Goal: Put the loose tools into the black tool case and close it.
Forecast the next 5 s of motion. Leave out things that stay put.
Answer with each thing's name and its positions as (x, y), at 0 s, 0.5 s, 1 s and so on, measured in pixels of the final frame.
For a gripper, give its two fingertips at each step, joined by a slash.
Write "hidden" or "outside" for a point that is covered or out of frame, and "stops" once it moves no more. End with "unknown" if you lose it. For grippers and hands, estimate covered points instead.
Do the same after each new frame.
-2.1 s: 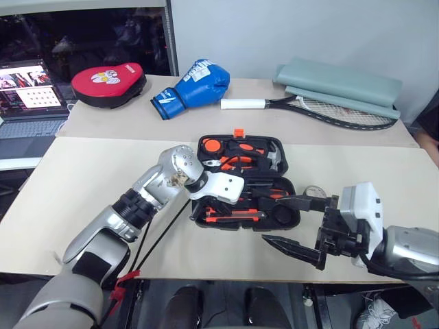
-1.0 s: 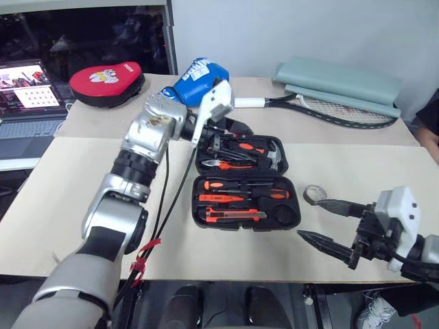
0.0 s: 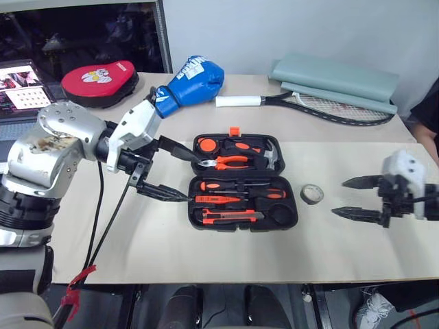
roll of black tape: (313, 195) (321, 195) (330, 194) (328, 195) (336, 198) (361, 205) (362, 206) (363, 206) (363, 209) (320, 201) (289, 205)
left gripper: (203, 161)/(192, 199) (207, 159)/(198, 196) (210, 158)/(200, 195) (213, 159)/(202, 197) (215, 160)/(204, 198) (216, 161)/(204, 200) (216, 161)/(205, 200) (217, 161)/(206, 201) (217, 161)/(205, 199) (222, 170)/(207, 206) (225, 174)/(209, 210)
right gripper: (342, 184)/(331, 210) (323, 193)/(316, 208) (313, 202)/(310, 206) (320, 199)/(316, 213) (332, 198)/(327, 218) (349, 201)/(343, 221) (358, 204)/(350, 219) (361, 204)/(354, 212) (361, 211)/(356, 216) (318, 207)/(314, 212) (289, 212)/(285, 217)

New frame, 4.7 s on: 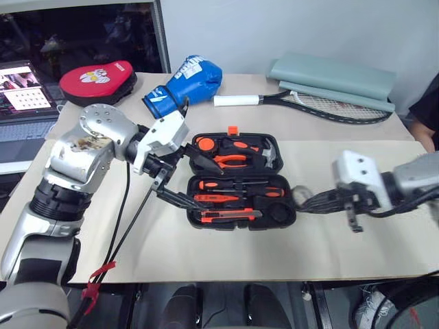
roll of black tape: (303, 197) (282, 208) (281, 212) (283, 218) (281, 219) (281, 219) (281, 219) (288, 220) (290, 219) (291, 223) (285, 251)
black tool case: (241, 184) (241, 184) (241, 184) (241, 186) (241, 186) (241, 186) (241, 186) (245, 188) (246, 189) (246, 192) (240, 214)
left gripper: (224, 173)/(208, 209) (226, 175)/(210, 210) (226, 173)/(210, 209) (227, 171)/(211, 208) (210, 174)/(203, 198) (191, 184)/(189, 193) (189, 194)/(188, 197) (193, 200)/(192, 203) (194, 202)/(193, 204) (193, 209)/(192, 211) (183, 228)/(182, 232)
right gripper: (300, 206)/(296, 210) (283, 215)/(279, 220) (283, 219)/(279, 224) (282, 216)/(281, 233) (299, 198)/(294, 220) (305, 195)/(301, 205) (300, 194)/(299, 196) (301, 193)/(300, 195) (309, 196)/(308, 198) (301, 197)/(300, 200) (299, 228)/(298, 232)

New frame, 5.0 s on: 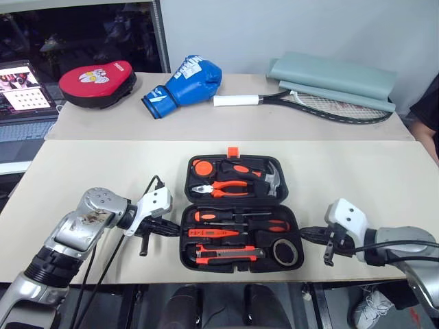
roll of black tape: (285, 253) (284, 254) (284, 254) (285, 255) (286, 256) (287, 258) (297, 236) (296, 231) (295, 236) (292, 240) (289, 243)
black tool case: (239, 215) (239, 216) (239, 216) (239, 216) (241, 217) (242, 217) (253, 191) (256, 183) (258, 187) (258, 193) (254, 213)
left gripper: (182, 230)/(181, 234) (175, 204)/(174, 206) (185, 191)/(184, 194) (193, 189)/(193, 193) (193, 187)/(192, 191) (193, 186)/(192, 189) (202, 170)/(201, 173) (206, 164)/(205, 167) (205, 167)/(206, 171) (202, 169)/(204, 177) (177, 179)/(187, 202)
right gripper: (299, 230)/(298, 234) (317, 200)/(307, 209) (302, 187)/(297, 193) (287, 188)/(287, 191) (286, 188)/(286, 191) (285, 188)/(285, 192) (299, 167)/(299, 171) (302, 165)/(301, 168) (307, 173)/(303, 178) (312, 183)/(305, 191) (317, 202)/(306, 233)

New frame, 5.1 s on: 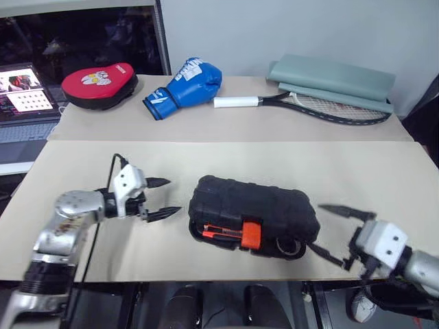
left gripper: (171, 181)/(182, 208) (198, 168)/(201, 195) (217, 178)/(217, 181) (218, 186)/(217, 188) (204, 199)/(202, 202) (234, 164)/(233, 167) (248, 211)/(246, 213) (250, 210)/(248, 212) (251, 210)/(249, 212) stops
right gripper: (318, 206)/(307, 243) (303, 276)/(300, 288) (287, 279)/(286, 282) (285, 263)/(284, 266) (292, 223)/(291, 225) (296, 234)/(296, 236) (287, 257)/(287, 259) (283, 260)/(283, 263) (277, 241)/(276, 243) (278, 258)/(277, 260) (270, 245)/(270, 247)

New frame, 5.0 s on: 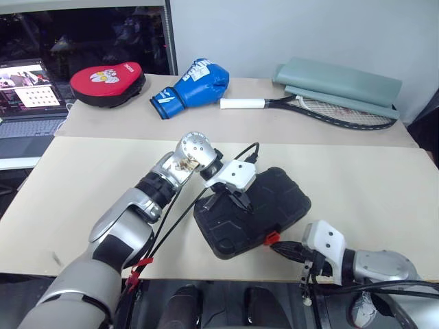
right gripper: (270, 245)/(270, 247) (268, 252)/(268, 254) (271, 249)/(270, 251) (271, 240)/(270, 242) (276, 233)/(275, 235) (274, 249)/(272, 251) (268, 241)/(268, 243) (274, 237)/(274, 240) (272, 239)/(271, 241) (268, 240)/(266, 242) (265, 238)/(264, 240)

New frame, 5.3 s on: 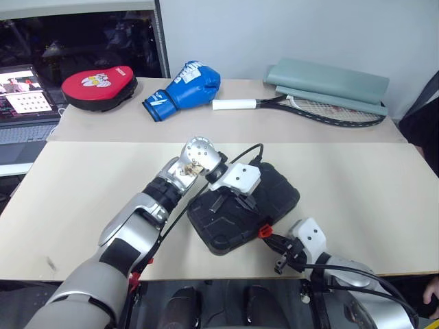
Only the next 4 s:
left gripper: (259, 212)/(257, 214) (257, 212)/(254, 214) (257, 210)/(255, 212) (262, 213)/(260, 215) (267, 217)/(265, 219) (266, 217)/(264, 219) (263, 216)/(261, 218) (239, 202)/(236, 211) (185, 177)/(180, 204)
right gripper: (263, 235)/(262, 238) (261, 232)/(259, 235) (261, 230)/(260, 232) (264, 221)/(262, 224) (266, 213)/(265, 215) (272, 227)/(272, 230) (269, 234)/(269, 236) (292, 228)/(286, 236) (354, 218)/(340, 247)

